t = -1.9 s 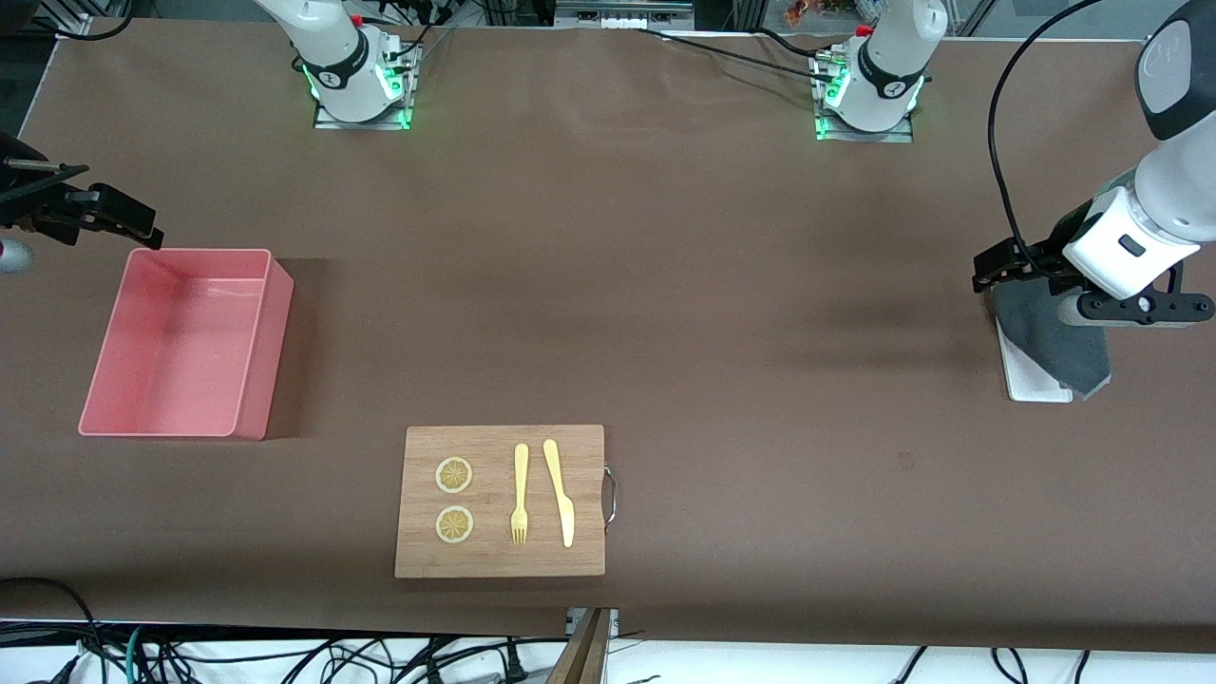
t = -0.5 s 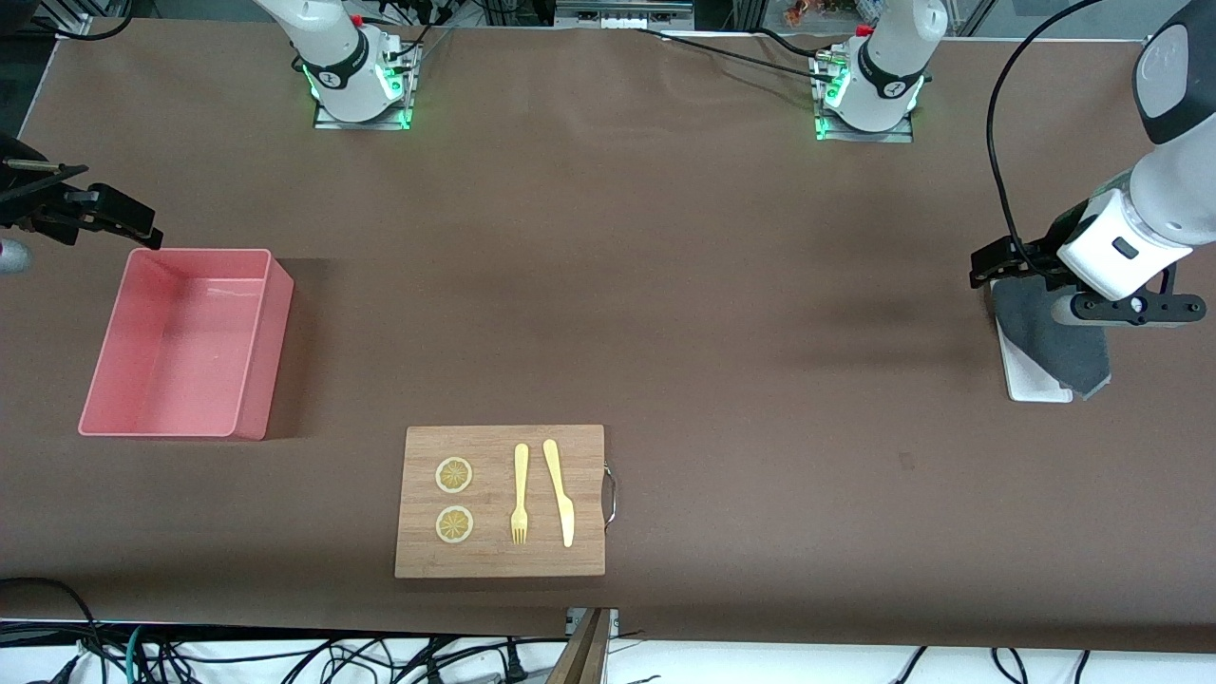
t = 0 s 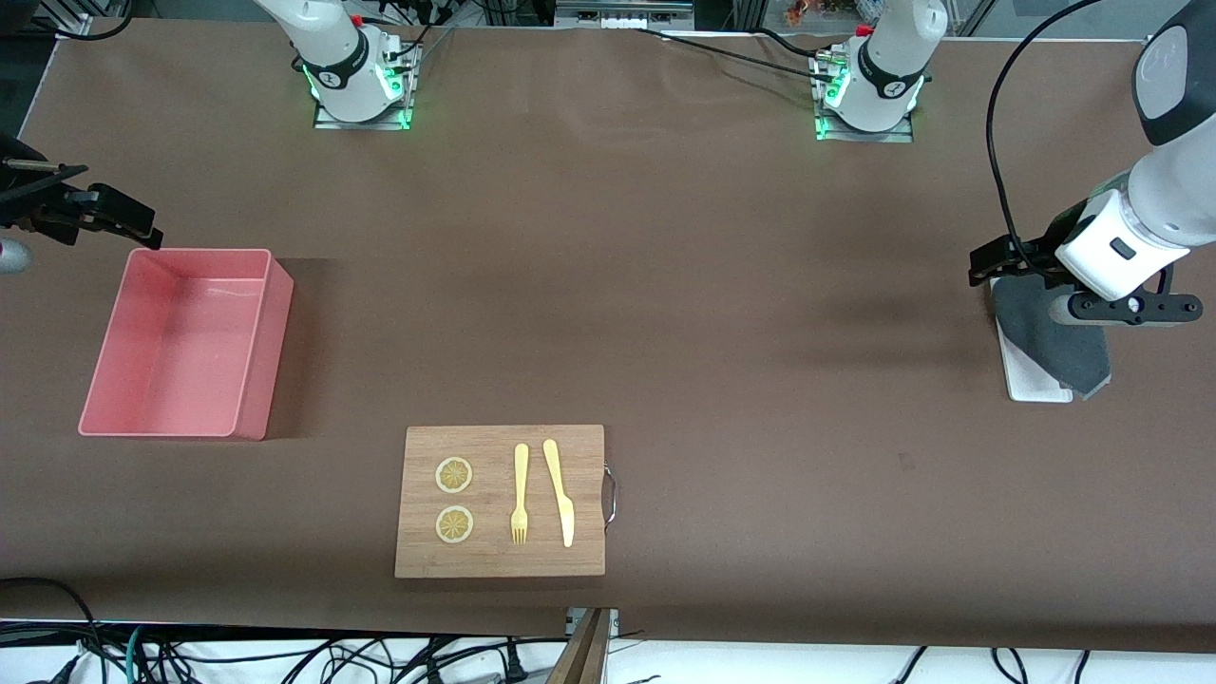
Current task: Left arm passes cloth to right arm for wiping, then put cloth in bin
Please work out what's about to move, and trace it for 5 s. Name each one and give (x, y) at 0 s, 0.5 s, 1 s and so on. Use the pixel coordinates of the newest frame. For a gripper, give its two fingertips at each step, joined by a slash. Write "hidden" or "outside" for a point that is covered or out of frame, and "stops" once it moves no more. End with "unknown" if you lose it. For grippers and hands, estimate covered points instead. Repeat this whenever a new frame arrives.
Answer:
dark grey cloth: (1051, 325) (1051, 325) (1051, 325) (1051, 325) (1051, 325) (1051, 325) (1049, 322) (1049, 321) (1050, 319) (1017, 321) (920, 333)
robot's left gripper: (973, 278)/(1043, 280) (974, 277)/(1043, 280) (996, 270)/(1069, 278) (1056, 317)/(1122, 342) (1086, 362)/(1139, 401) (1072, 369)/(1117, 410) (1068, 375)/(1095, 404) (1072, 381)/(1087, 398) (1074, 382)/(1075, 383) (1066, 372)/(1067, 373) (992, 359)/(993, 360)
robot's right gripper: (78, 238)/(155, 242) (78, 238)/(155, 242) (78, 238)/(155, 242) (76, 238)/(154, 243) (76, 238)/(154, 243) (76, 238)/(153, 243) (75, 238)/(153, 243) (72, 246)/(150, 250) (87, 261)/(163, 265) (116, 272)/(189, 275) (201, 281)/(264, 299)

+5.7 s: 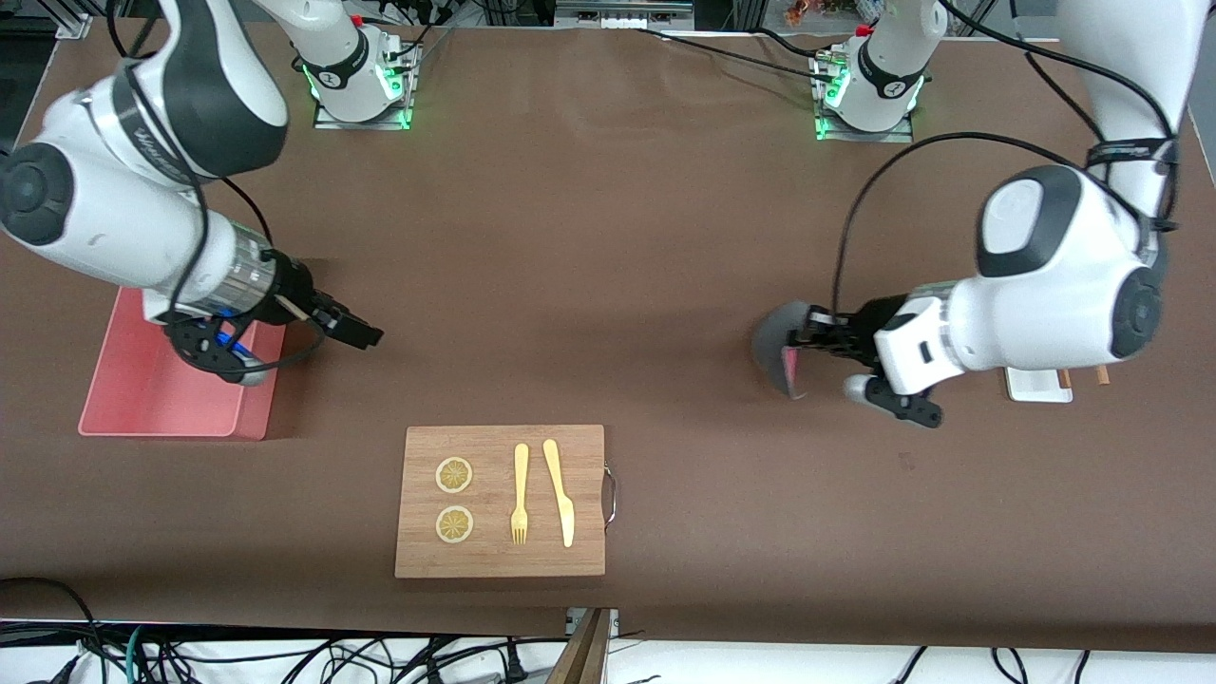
dark grey cloth: (779, 350) (643, 373) (551, 328) (543, 331) (543, 325) (543, 319) (543, 317) (544, 311) (552, 303) (538, 295) (492, 304)
robot's left gripper: (792, 338)/(793, 338) (645, 317)/(646, 318) (533, 289)/(534, 290) (516, 280)/(517, 281) (515, 280)/(516, 281) (515, 280)/(516, 281) (515, 280)/(516, 281) (509, 278)/(526, 289) (564, 291)/(615, 325) (747, 337)/(808, 363) (895, 333)/(968, 356)
robot's right gripper: (328, 305)/(375, 337) (404, 326)/(445, 363) (452, 340)/(488, 379) (483, 331)/(518, 368) (501, 316)/(533, 355) (529, 318)/(538, 329) (534, 323)/(534, 323) (537, 309)/(538, 309) (536, 287)/(536, 287) (516, 282)/(517, 282) (445, 321)/(445, 321)

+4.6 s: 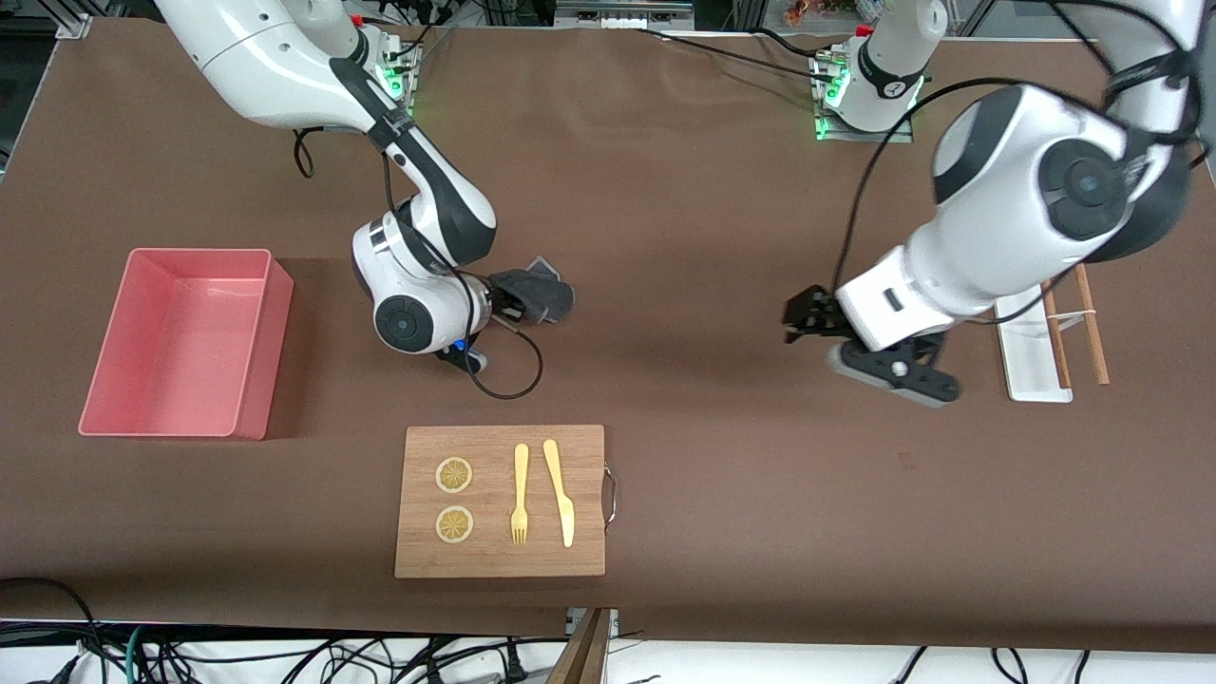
dark grey cloth: (534, 293) (466, 308) (383, 320) (421, 324) (493, 324) (496, 324) (452, 324) (402, 329) (298, 302) (183, 267) (162, 282)
robot's left gripper: (787, 335)/(851, 360) (933, 329)/(1011, 351) (986, 279)/(1063, 292) (977, 272)/(1052, 285) stops
robot's right gripper: (505, 290)/(505, 290) (419, 329)/(419, 329) (335, 345)/(335, 345) (401, 350)/(401, 350) (493, 341)/(493, 341) (529, 339)/(530, 339) (444, 349)/(444, 349) (362, 358)/(362, 358) (272, 307)/(273, 307) (124, 265)/(124, 265) (135, 292)/(136, 292)

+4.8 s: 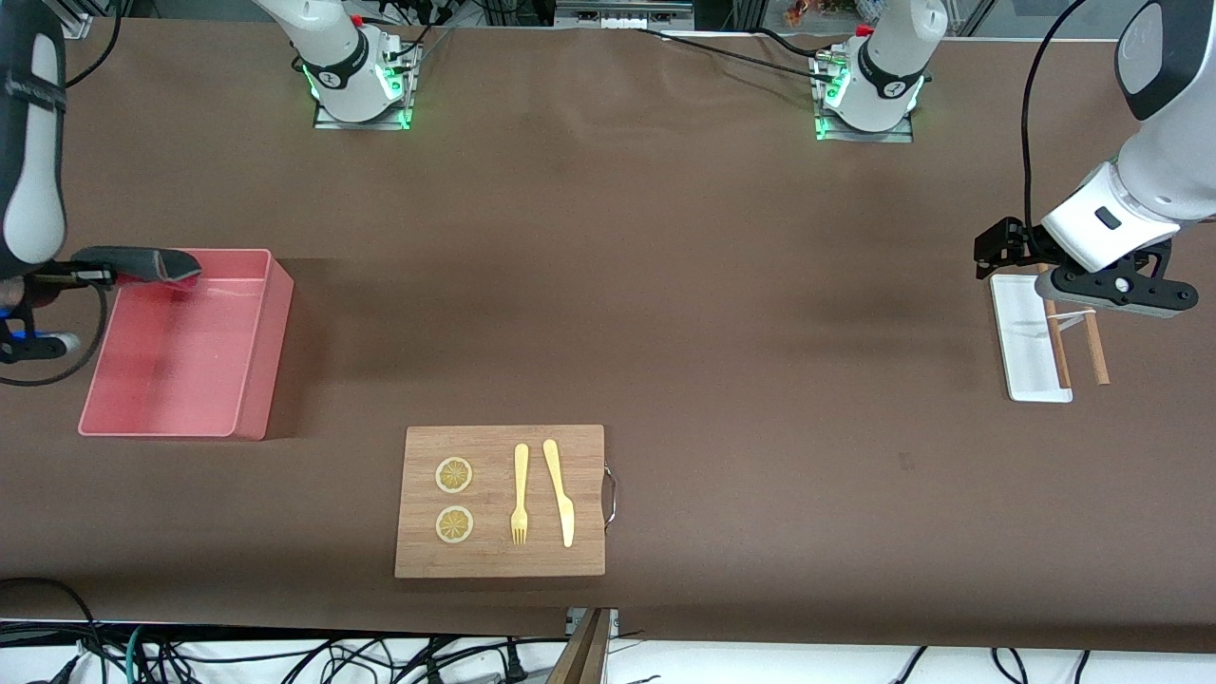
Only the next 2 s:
dark grey cloth: (141, 264) (187, 303) (208, 315) (207, 335) (207, 336)
robot's right gripper: (110, 272)/(110, 272) (160, 310)/(160, 309) (170, 343)/(185, 342) (99, 324)/(161, 321) (59, 287)/(135, 276)

